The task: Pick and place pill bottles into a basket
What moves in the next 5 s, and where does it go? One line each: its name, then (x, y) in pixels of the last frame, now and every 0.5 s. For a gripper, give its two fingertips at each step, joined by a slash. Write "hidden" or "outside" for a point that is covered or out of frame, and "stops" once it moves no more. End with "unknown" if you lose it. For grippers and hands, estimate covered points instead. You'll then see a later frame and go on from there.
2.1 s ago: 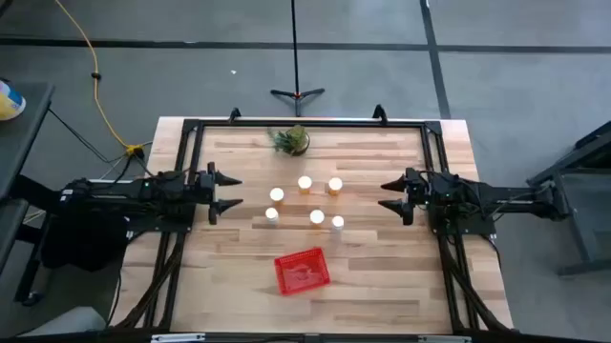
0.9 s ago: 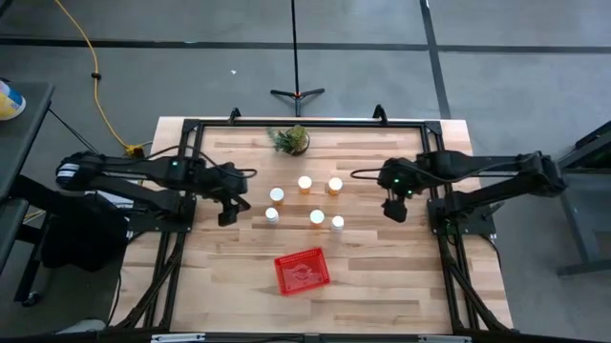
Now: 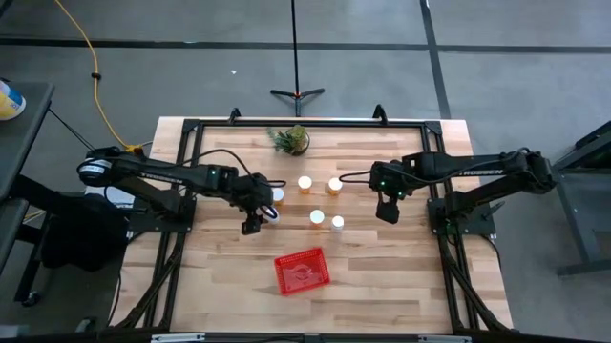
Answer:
small white pill bottle: (272, 217) (272, 217) (272, 217) (272, 217) (272, 217) (272, 218) (274, 220) (278, 222) (289, 225) (295, 242) (301, 255)
robot's left gripper: (268, 205)/(268, 223) (272, 206)/(272, 224) (273, 207)/(273, 225) (276, 207)/(276, 225) (276, 209)/(276, 227) (275, 211)/(275, 228) (276, 215)/(276, 226) (278, 218)/(278, 229) (294, 222)/(294, 234) (301, 237)/(299, 251) (308, 253)/(306, 266)

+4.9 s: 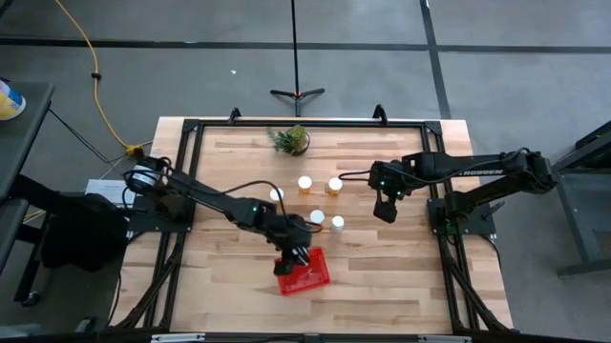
small white pill bottle: (300, 255) (305, 256) (309, 257) stops
robot's left gripper: (307, 252)/(304, 266) (315, 254)/(313, 268) (318, 249)/(314, 263) (318, 247)/(314, 264) (326, 244)/(321, 263) (325, 222)/(322, 242) (300, 202)/(298, 219) (281, 190)/(280, 207) (271, 194)/(270, 211) (274, 183)/(274, 200) (274, 185)/(274, 202)

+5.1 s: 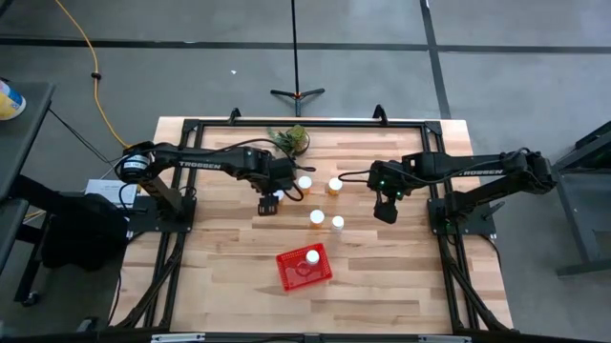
orange pill bottle with white cap: (277, 197) (277, 197) (277, 197) (277, 197) (277, 197) (278, 197) (279, 197) (280, 207) (283, 223) (293, 245) (296, 253)
robot's left gripper: (274, 185)/(275, 202) (275, 180)/(276, 203) (279, 185)/(279, 207) (275, 191)/(276, 212) (278, 188)/(279, 209) (278, 189)/(280, 210) (279, 194)/(280, 209) (275, 202)/(276, 214) (280, 220)/(280, 231) (295, 239)/(296, 253) (298, 250)/(299, 264)

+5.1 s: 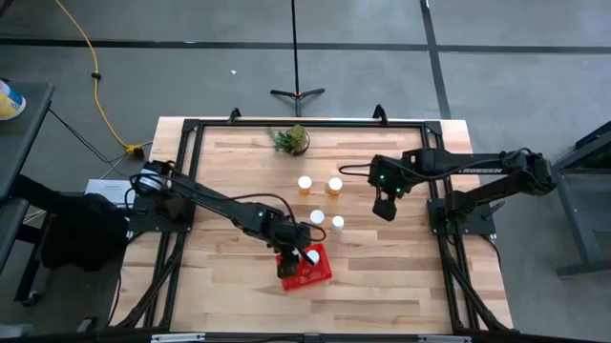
robot's left gripper: (298, 248)/(299, 264) (299, 246)/(300, 262) (306, 240)/(306, 260) (293, 200)/(294, 219) (286, 182)/(289, 200) (262, 185)/(268, 201) (258, 189)/(262, 205) stops
robot's right gripper: (375, 208)/(381, 192) (371, 211)/(377, 195) (371, 211)/(376, 195) (371, 211)/(376, 195) (374, 213)/(376, 195) (380, 194)/(385, 176) (371, 189)/(376, 172) (360, 182)/(366, 168) (357, 185)/(362, 172) (341, 172)/(348, 160) (347, 174)/(356, 161)

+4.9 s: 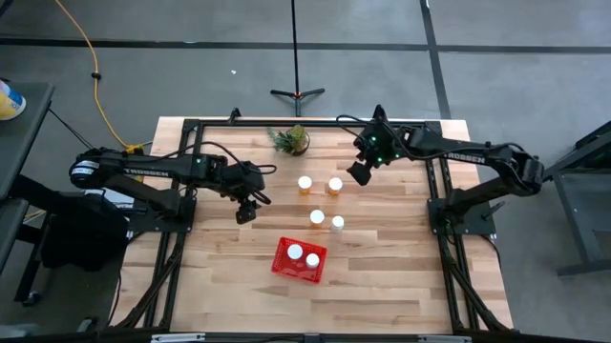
robot's right gripper: (347, 171)/(356, 159) (346, 183)/(353, 167) (338, 193)/(344, 174) (333, 191)/(340, 173) (332, 194)/(339, 177) (329, 196)/(337, 180) (331, 194)/(337, 180) (333, 198)/(339, 184) (331, 197)/(338, 183) stops

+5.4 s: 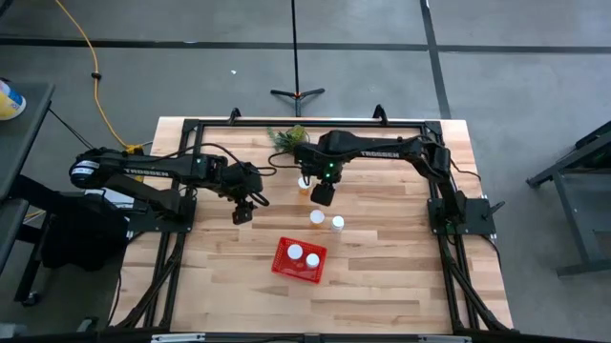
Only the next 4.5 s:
orange pill bottle with white cap: (330, 186) hidden hidden hidden hidden hidden hidden (307, 270) stops
robot's left gripper: (254, 191)/(257, 208) (255, 190)/(256, 208) (255, 180)/(256, 198) stops
robot's right gripper: (325, 194)/(329, 184) (315, 212)/(319, 200) (309, 240)/(314, 228) (302, 259)/(307, 246) (301, 278)/(306, 264) (297, 271)/(303, 259) (304, 274)/(309, 262) (301, 274)/(306, 260) (300, 272)/(306, 257) (294, 264)/(299, 249)

